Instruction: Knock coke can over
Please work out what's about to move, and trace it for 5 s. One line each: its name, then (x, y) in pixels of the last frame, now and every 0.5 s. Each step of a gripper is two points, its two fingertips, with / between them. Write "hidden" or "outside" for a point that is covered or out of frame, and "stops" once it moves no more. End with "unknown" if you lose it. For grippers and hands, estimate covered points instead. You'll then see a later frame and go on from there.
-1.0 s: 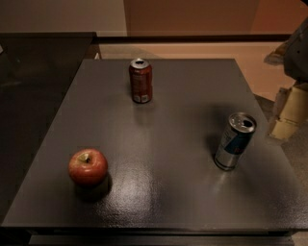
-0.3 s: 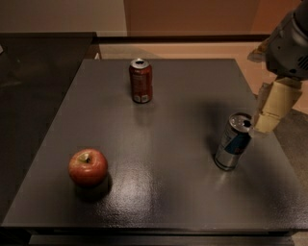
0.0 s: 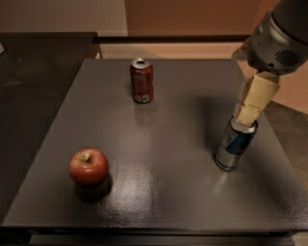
red coke can: (141, 81) (141, 81) (141, 81) (141, 81) (141, 81) (141, 81) (141, 81) (141, 81) (143, 80) (152, 75) (165, 68)
robot gripper: (239, 126)/(234, 56) (212, 113)/(213, 53) (187, 103)/(193, 53) (170, 105)/(182, 55) (155, 101)/(171, 58) (144, 96)/(161, 60) (136, 94)/(154, 59) (132, 91)/(146, 62) (132, 85)/(139, 72) (142, 78)/(148, 66) (156, 74)/(160, 62)

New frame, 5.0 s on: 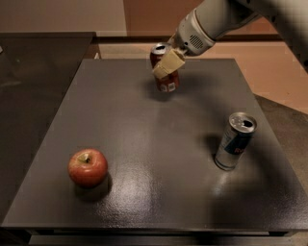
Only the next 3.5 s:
red coke can: (165, 68) (179, 72) (192, 75) (197, 83) (197, 89) (191, 95) (177, 104) (168, 111)
robot gripper: (156, 74)/(160, 62) (171, 80)/(174, 67) (185, 86)/(188, 71) (192, 94)/(193, 79) (194, 102)/(193, 85) (194, 111)/(188, 87) (194, 123)/(174, 83) (194, 132)/(165, 80)

